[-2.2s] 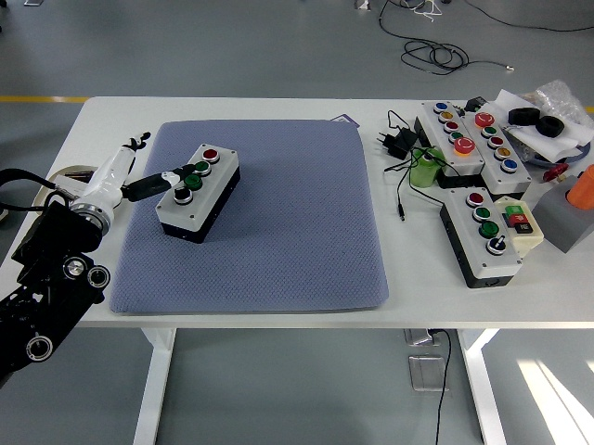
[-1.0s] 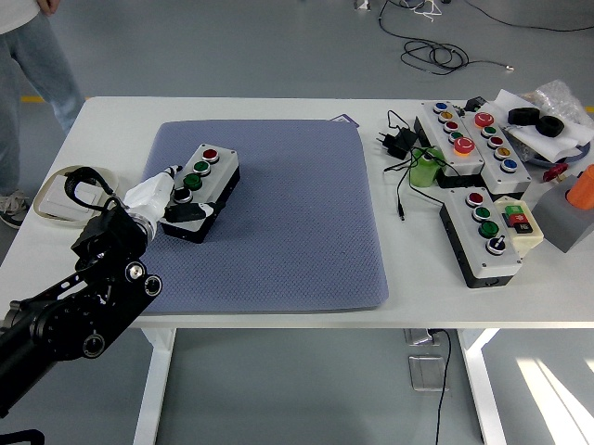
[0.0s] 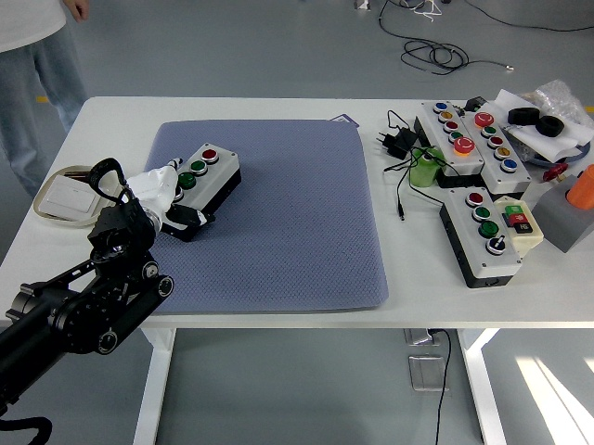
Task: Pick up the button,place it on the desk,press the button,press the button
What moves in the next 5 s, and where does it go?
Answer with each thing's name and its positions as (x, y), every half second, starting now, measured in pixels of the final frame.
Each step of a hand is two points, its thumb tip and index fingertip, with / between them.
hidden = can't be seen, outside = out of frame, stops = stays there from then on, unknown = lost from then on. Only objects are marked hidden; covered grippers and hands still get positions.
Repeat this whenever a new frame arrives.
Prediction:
grey and black four-button control box: (198, 192) (194, 193) (192, 191) (210, 181) (228, 202) (244, 204) (245, 218) (242, 224) stops
white and black robot hand: (213, 218)/(181, 160) (197, 222)/(175, 166) (193, 221)/(173, 164) (205, 212)/(193, 153) (210, 228)/(226, 171) (222, 230)/(247, 174) (227, 242)/(248, 188) (222, 247)/(245, 193) (217, 250)/(243, 194) (218, 246)/(245, 184) (230, 218)/(243, 142)

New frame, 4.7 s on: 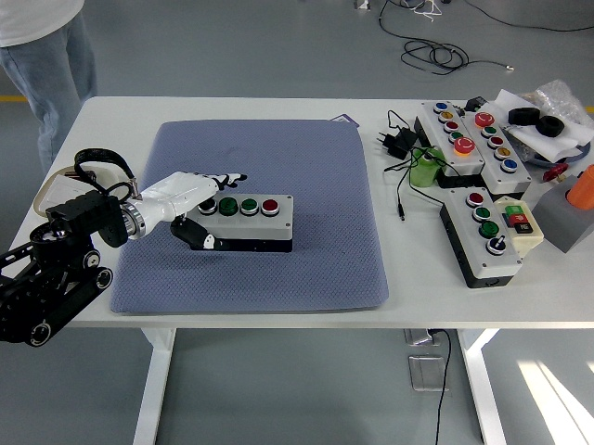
white and black robot hand: (221, 244)/(245, 177) (236, 201)/(242, 119) (267, 177)/(258, 104) (285, 210)/(279, 149) (283, 244)/(280, 192) (272, 256)/(272, 204) (264, 256)/(269, 206) (263, 243)/(270, 195) (255, 233)/(260, 187) (239, 243)/(244, 199) (239, 251)/(244, 206)

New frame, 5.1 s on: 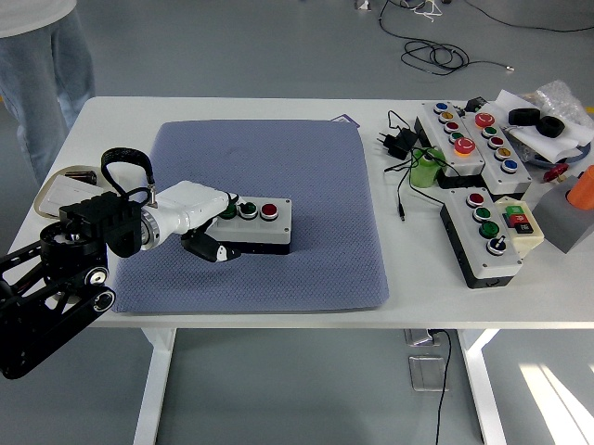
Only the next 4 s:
white and black robot hand: (239, 253)/(245, 208) (243, 246)/(247, 201) (247, 199)/(248, 155) (211, 101)/(194, 70) (123, 55)/(127, 58) (81, 64)/(100, 70) (62, 62)/(87, 68) (53, 50)/(81, 55) (46, 45)/(76, 49)

